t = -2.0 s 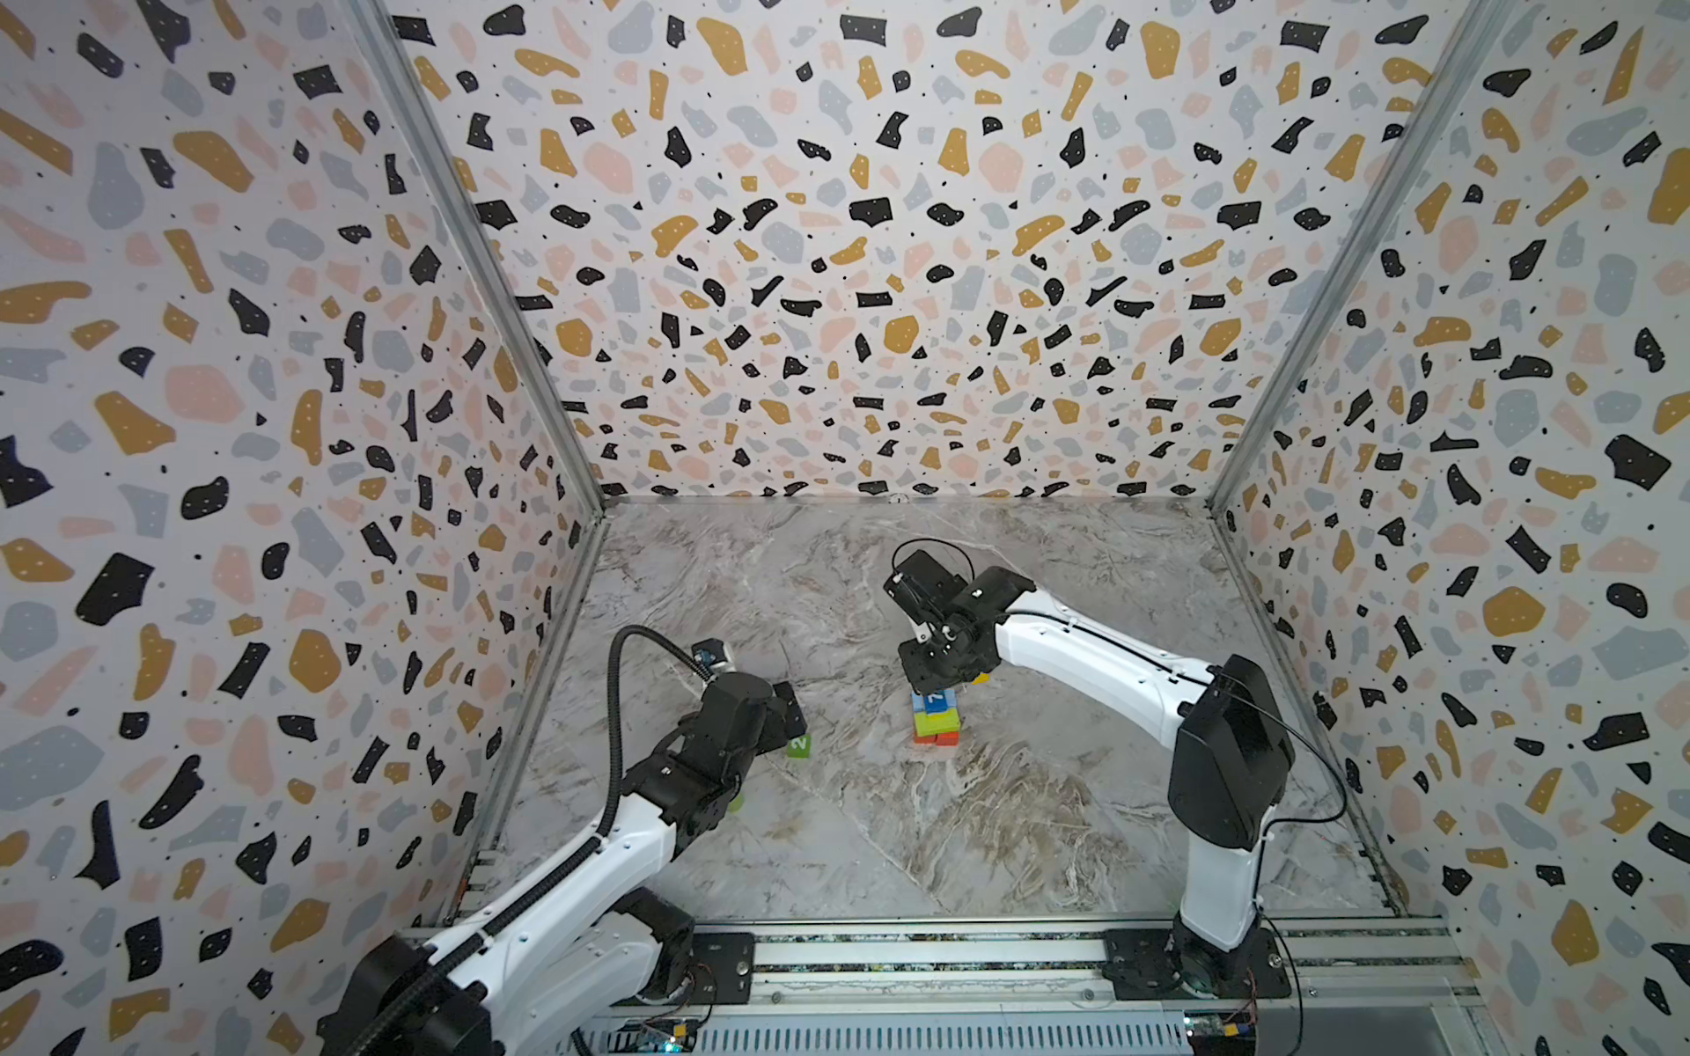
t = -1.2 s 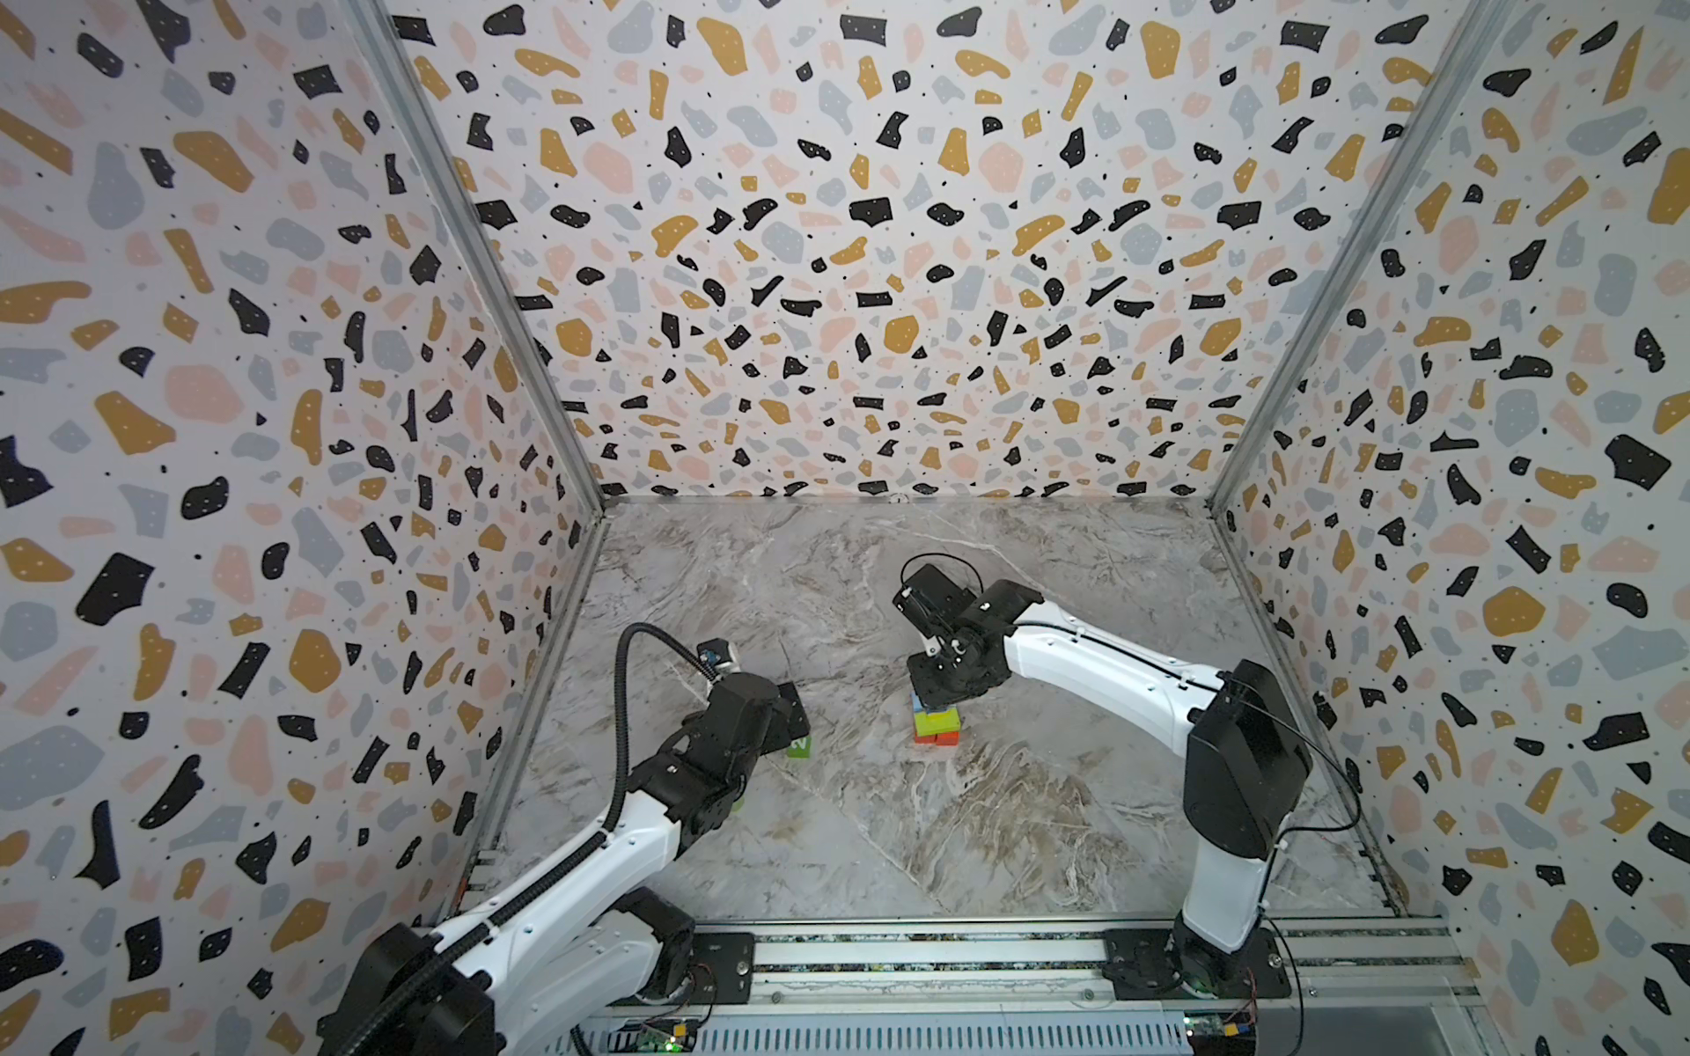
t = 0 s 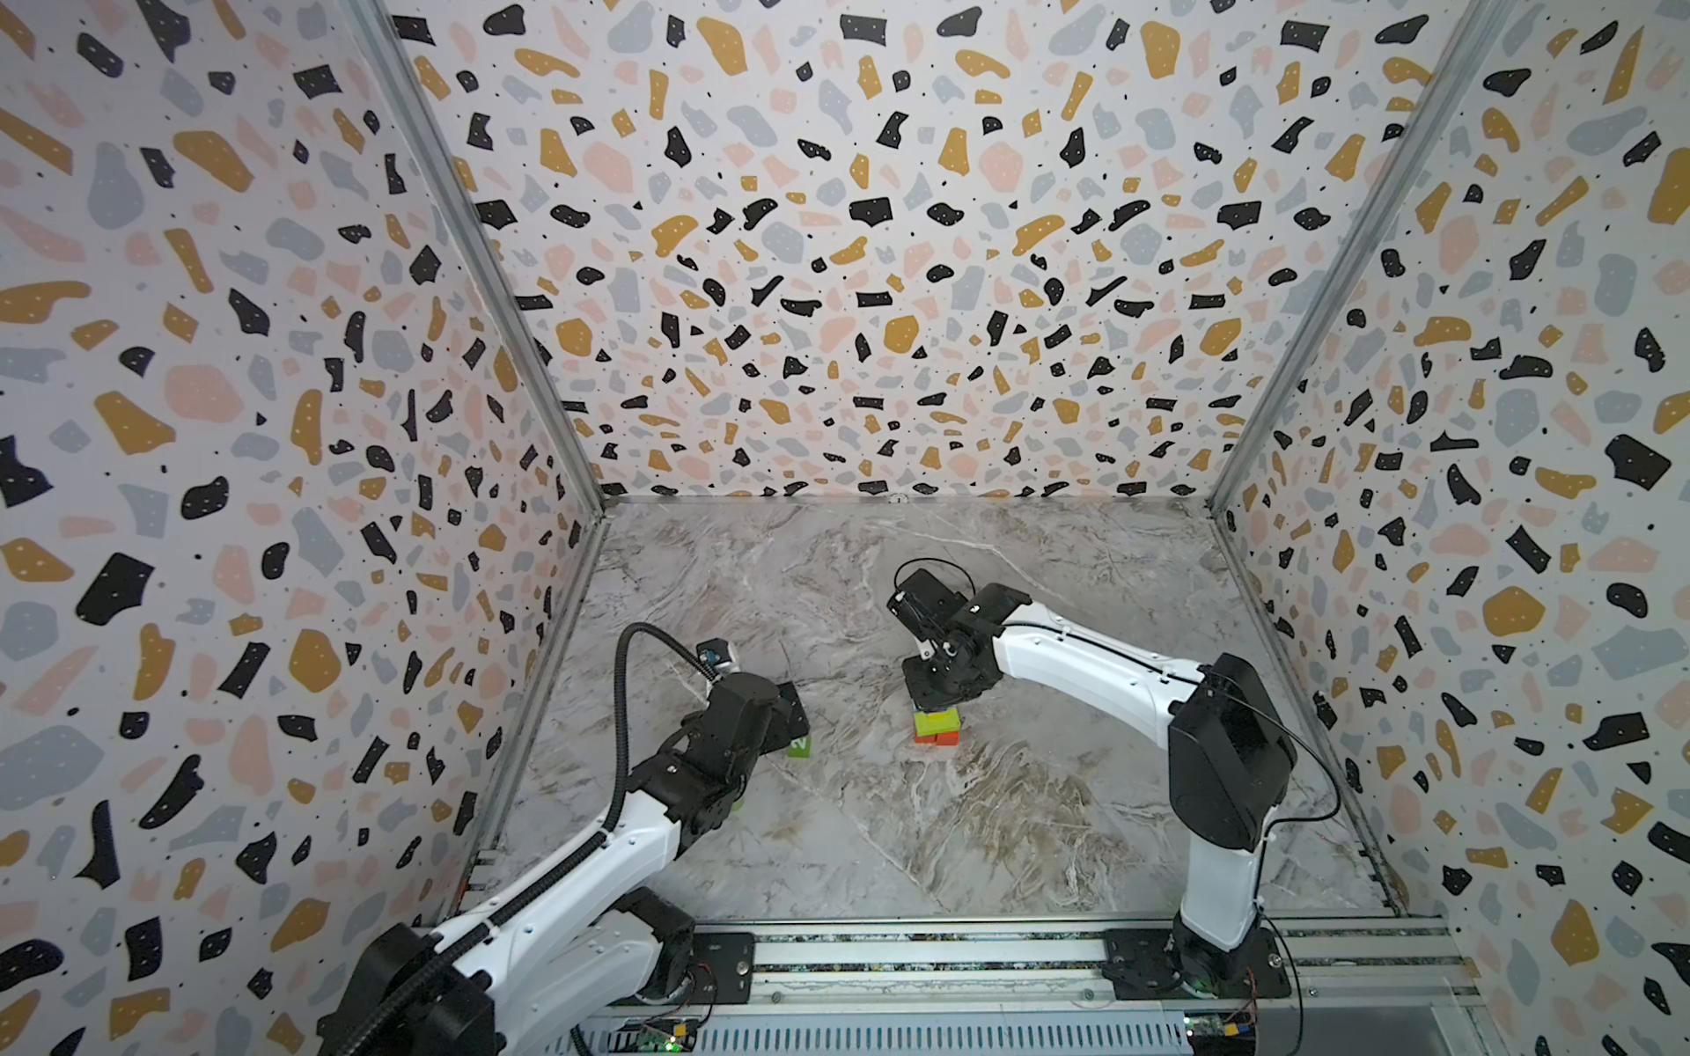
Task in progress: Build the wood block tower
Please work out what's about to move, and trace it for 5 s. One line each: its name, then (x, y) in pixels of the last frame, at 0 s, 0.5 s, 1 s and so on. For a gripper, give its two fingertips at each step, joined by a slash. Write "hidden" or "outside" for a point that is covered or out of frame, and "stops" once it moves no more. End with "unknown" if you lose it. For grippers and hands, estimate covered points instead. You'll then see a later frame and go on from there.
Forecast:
robot's left gripper: (726, 711)/(793, 690) (726, 711)/(793, 690) (727, 713)/(794, 693) (748, 689)/(813, 680) (770, 707)/(816, 708) (785, 722)/(824, 724) (794, 731)/(828, 733) (784, 739)/(817, 738) stops
robot's right gripper: (921, 699)/(943, 693) (917, 700)/(946, 691) (918, 695)/(948, 686) (952, 666)/(986, 657) (989, 678)/(1020, 668) (1009, 673)/(1042, 664) stops

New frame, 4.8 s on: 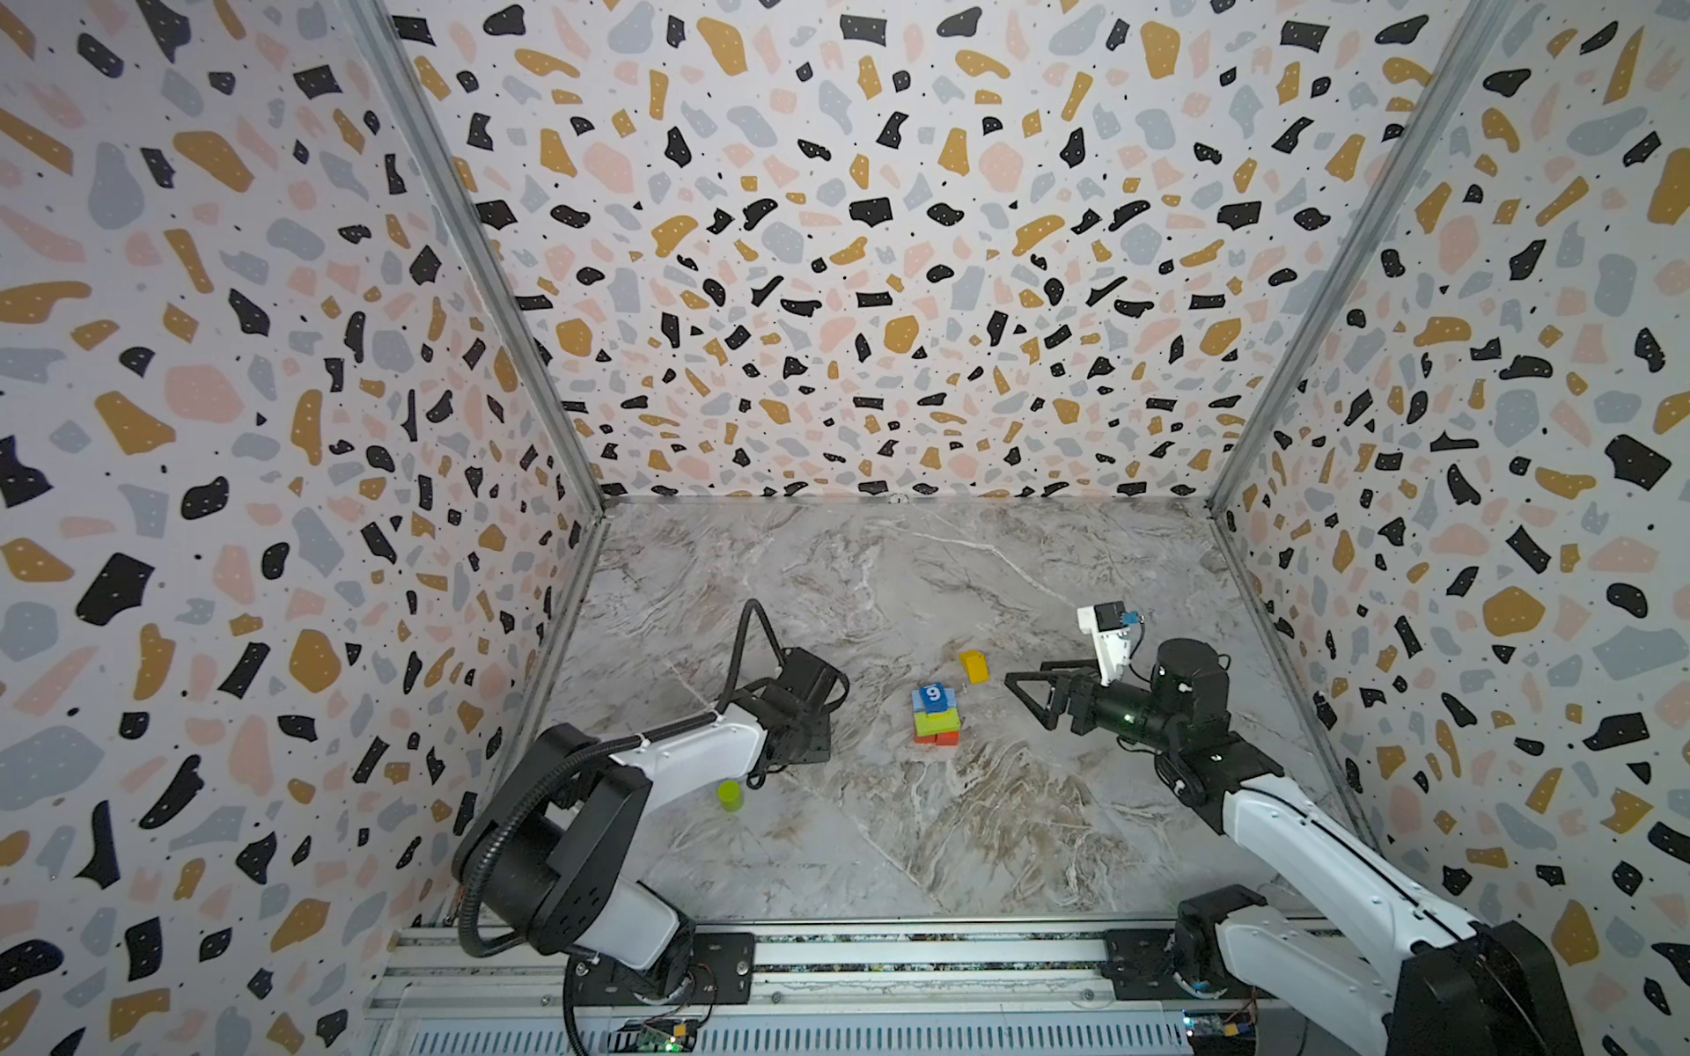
robot's left gripper: (793, 739)/(812, 739) (793, 716)/(813, 715) (811, 674)/(832, 676) (842, 646)/(863, 650) (895, 645)/(916, 650) (907, 658)/(928, 660) (919, 673)/(940, 674) stops
robot's right gripper: (1008, 678)/(1041, 668) (1007, 680)/(1040, 672) (1010, 678)/(1042, 674) (1024, 667)/(1054, 671) (1036, 659)/(1066, 671) (1050, 656)/(1083, 675) stops

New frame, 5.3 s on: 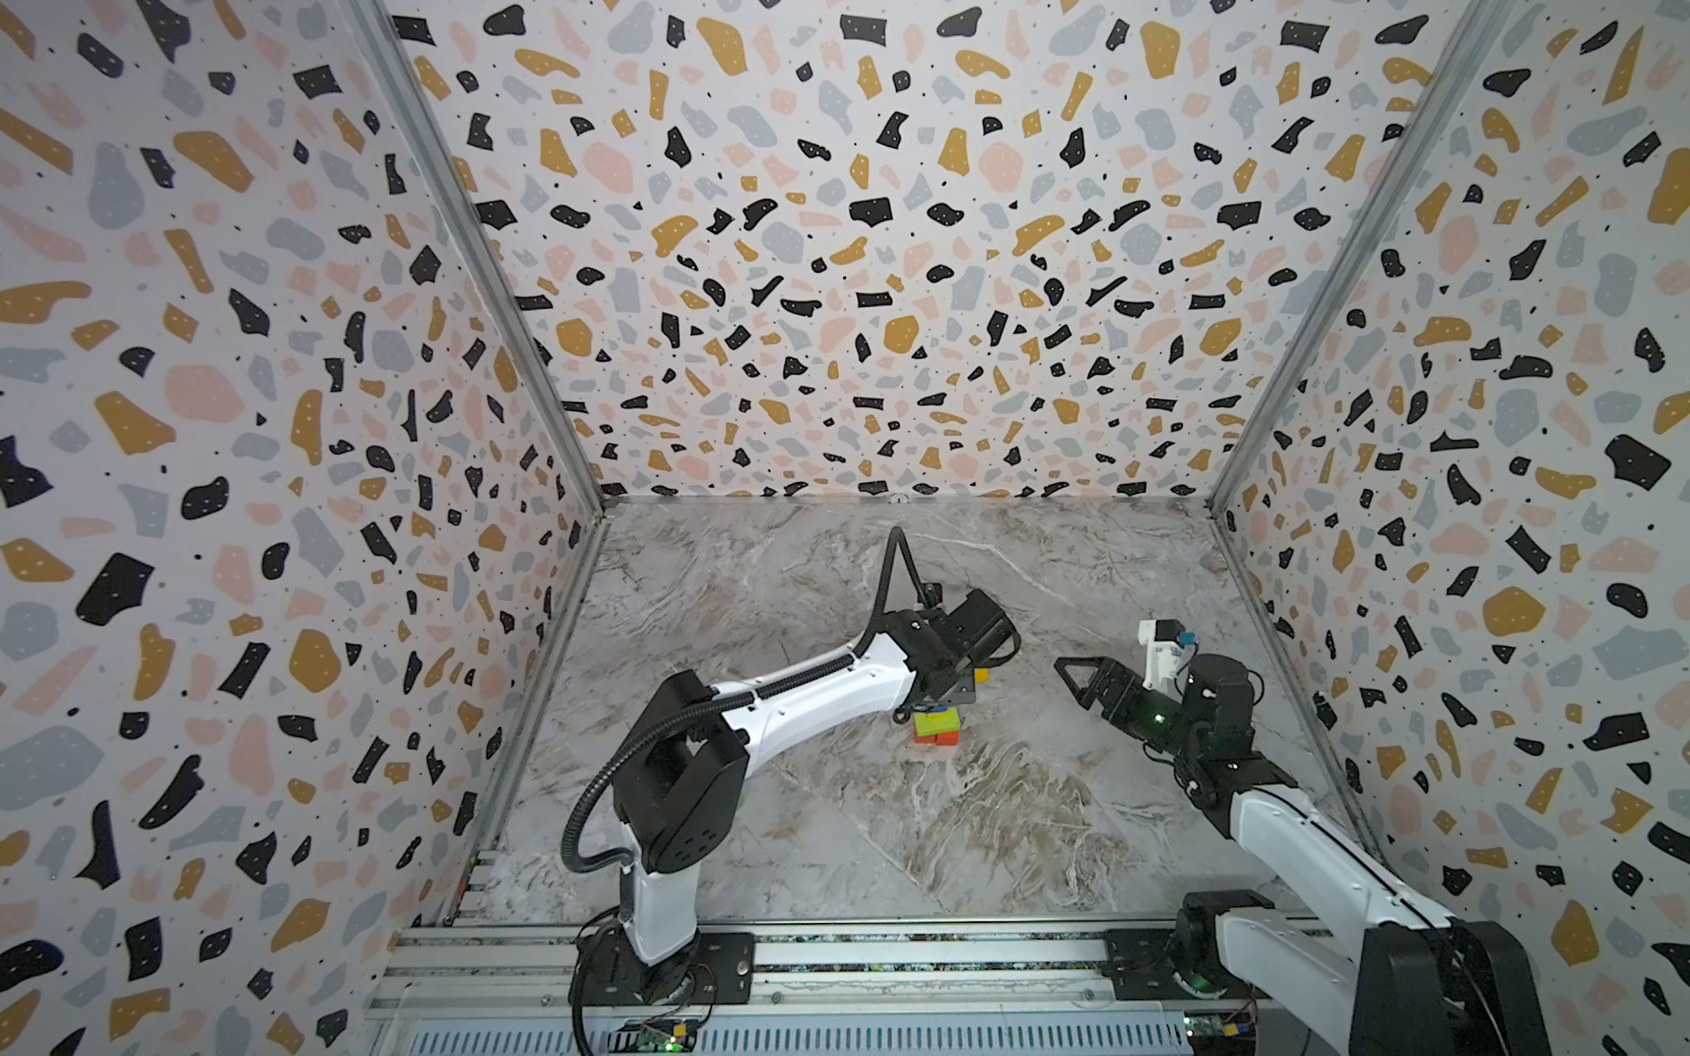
robot's left gripper: (927, 681)/(946, 680) (927, 680)/(946, 680) (929, 681)/(949, 681) (928, 681)/(949, 681) (924, 681)/(953, 680) (896, 660)/(967, 659) (771, 638)/(845, 621) (638, 641)/(708, 600) (593, 669)/(657, 619) stops
robot's right gripper: (1059, 662)/(1091, 685) (1058, 663)/(1090, 685) (1058, 663)/(1090, 685) (1058, 663)/(1090, 685) (1058, 664)/(1090, 685) (1061, 663)/(1096, 678) (989, 642)/(1031, 638) (842, 691)/(887, 662) (747, 784)/(787, 742) (706, 814)/(743, 769) (707, 806)/(730, 778)

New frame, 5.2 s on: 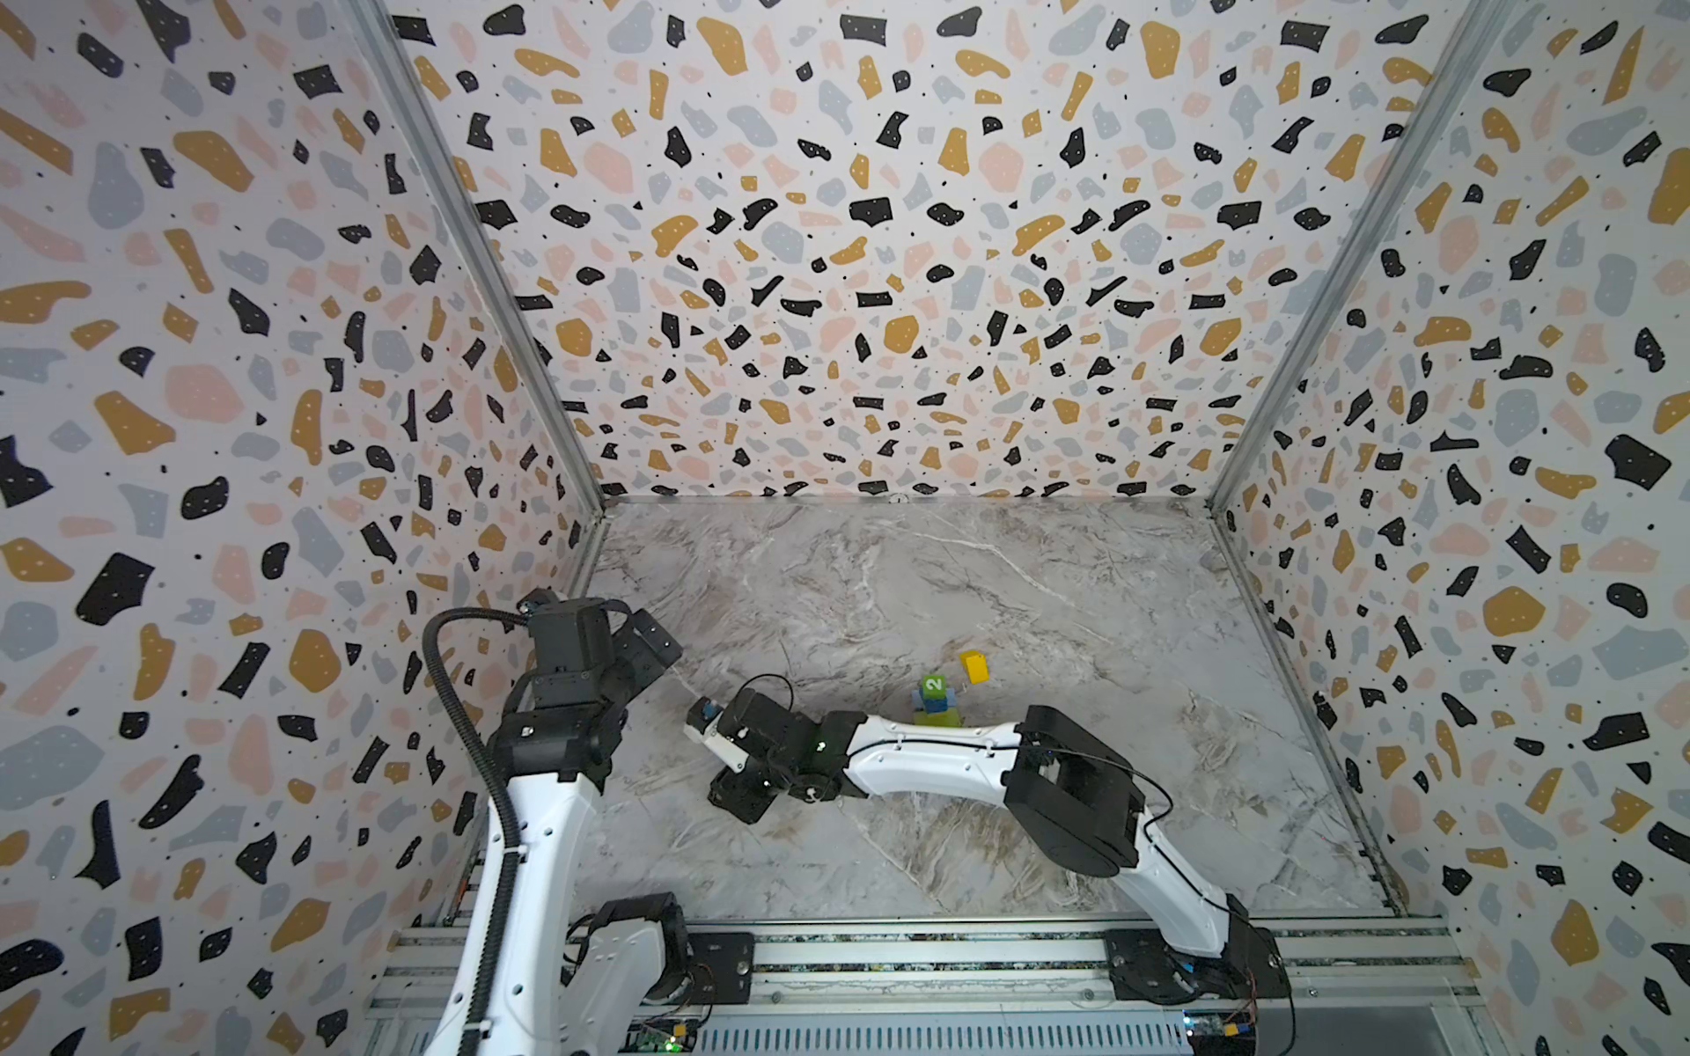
robot's left gripper: (592, 679)/(655, 628) (594, 678)/(657, 628) (597, 678)/(659, 628) (600, 670)/(663, 621) (610, 650)/(675, 605) (710, 660)/(778, 632) (728, 691)/(793, 665) stops
robot's right gripper: (708, 803)/(728, 780) (714, 810)/(733, 787) (719, 810)/(734, 791) (724, 807)/(739, 789) (762, 730)/(779, 713) (868, 664)/(886, 649) (917, 666)/(936, 653) (923, 672)/(942, 659) (923, 676)/(941, 664) stops

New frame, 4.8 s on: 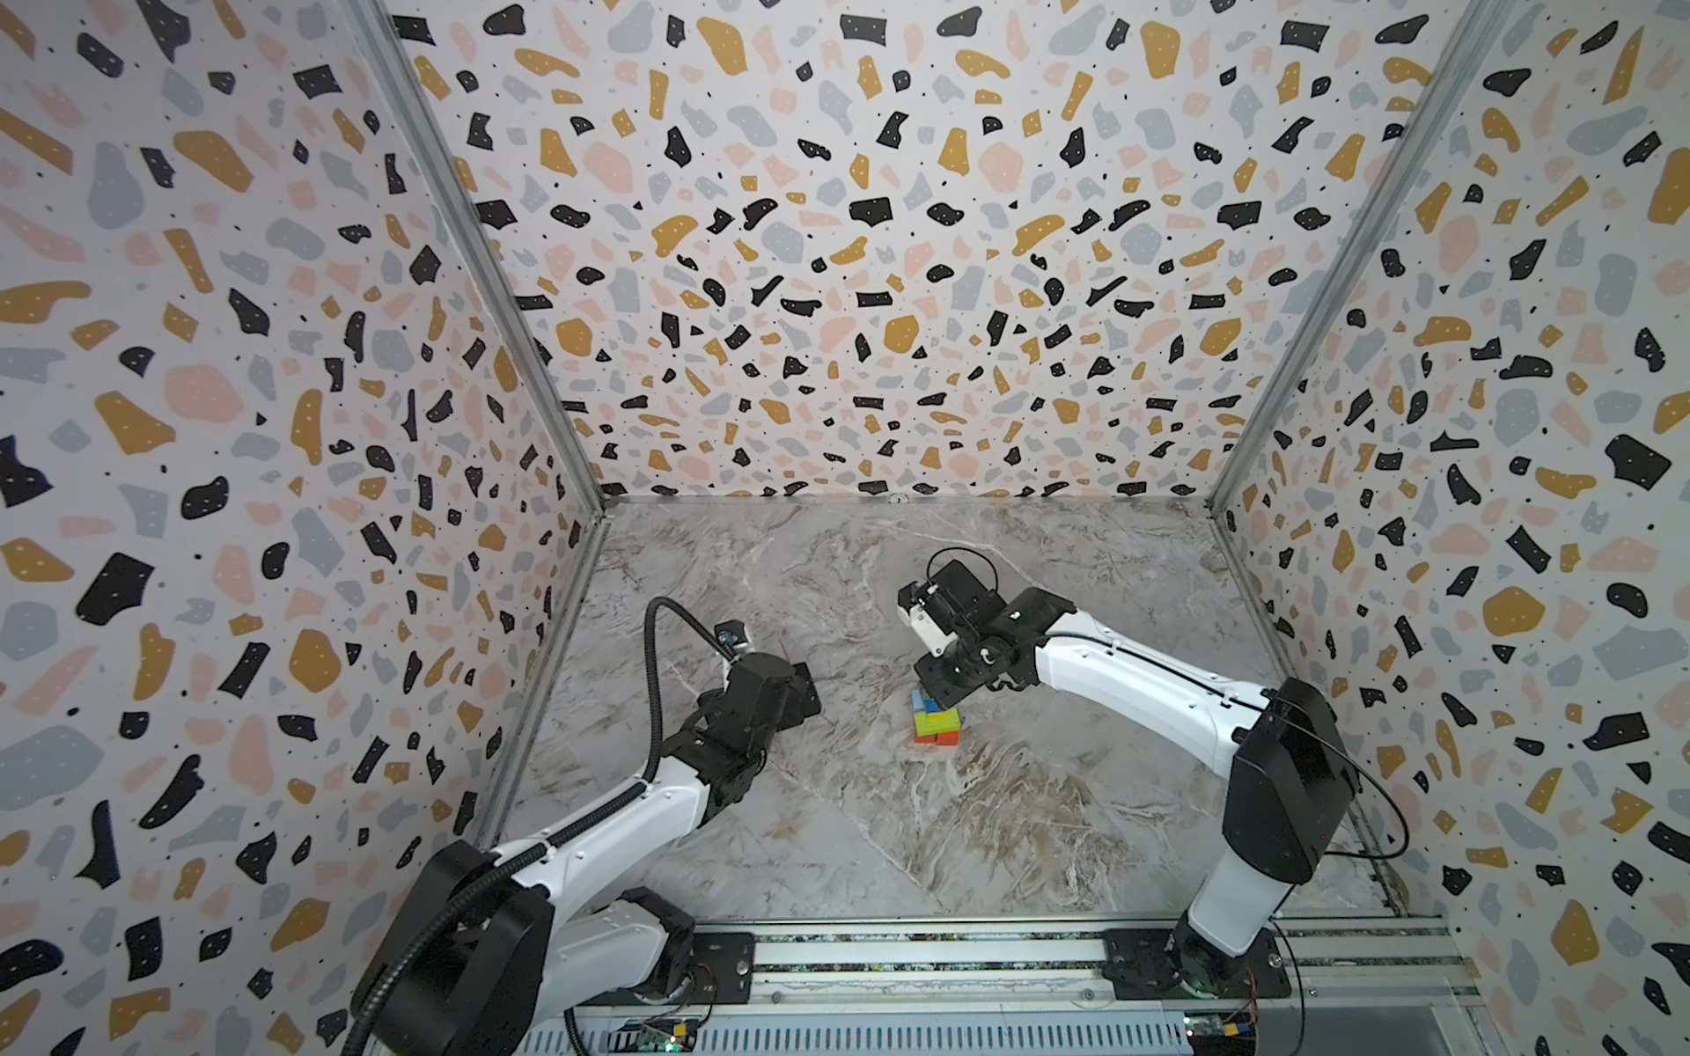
robot's right gripper: (927, 685)/(945, 673) (926, 685)/(944, 672) (924, 686)/(942, 674) (922, 688)/(946, 672) (922, 686)/(949, 667) (928, 668)/(959, 648) (983, 622)/(1009, 613) (974, 640)/(1012, 631) (965, 656)/(993, 650) (962, 663)/(988, 657) (963, 667)/(984, 663)

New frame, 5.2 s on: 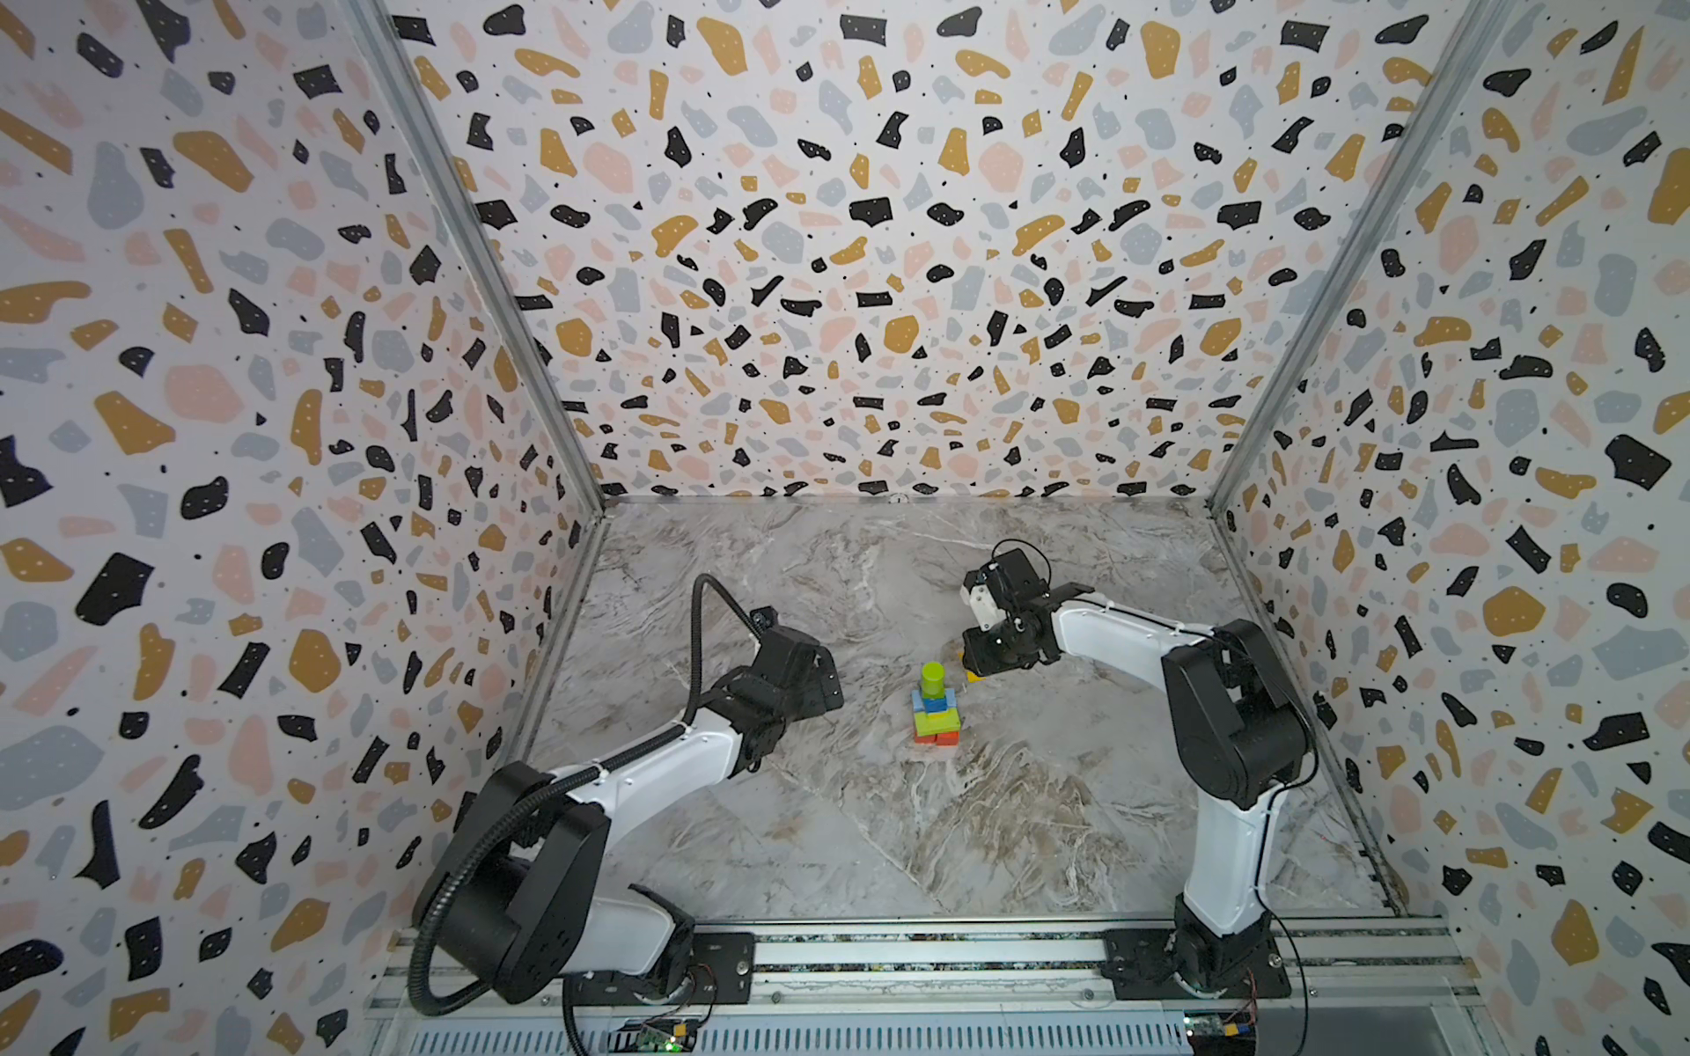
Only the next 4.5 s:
yellow wooden block: (972, 665) (974, 657) (982, 631) (975, 626) (951, 636) hidden hidden hidden hidden hidden
robot's left gripper: (766, 689)/(830, 675) (764, 683)/(829, 668) (752, 679)/(820, 665) (733, 680)/(804, 667) (727, 686)/(799, 674) (729, 699)/(799, 686) stops
robot's right gripper: (964, 664)/(981, 660) (966, 655)/(983, 651) (975, 625)/(994, 620) (979, 634)/(999, 626) (948, 644)/(967, 633) (928, 661)/(947, 649) stops

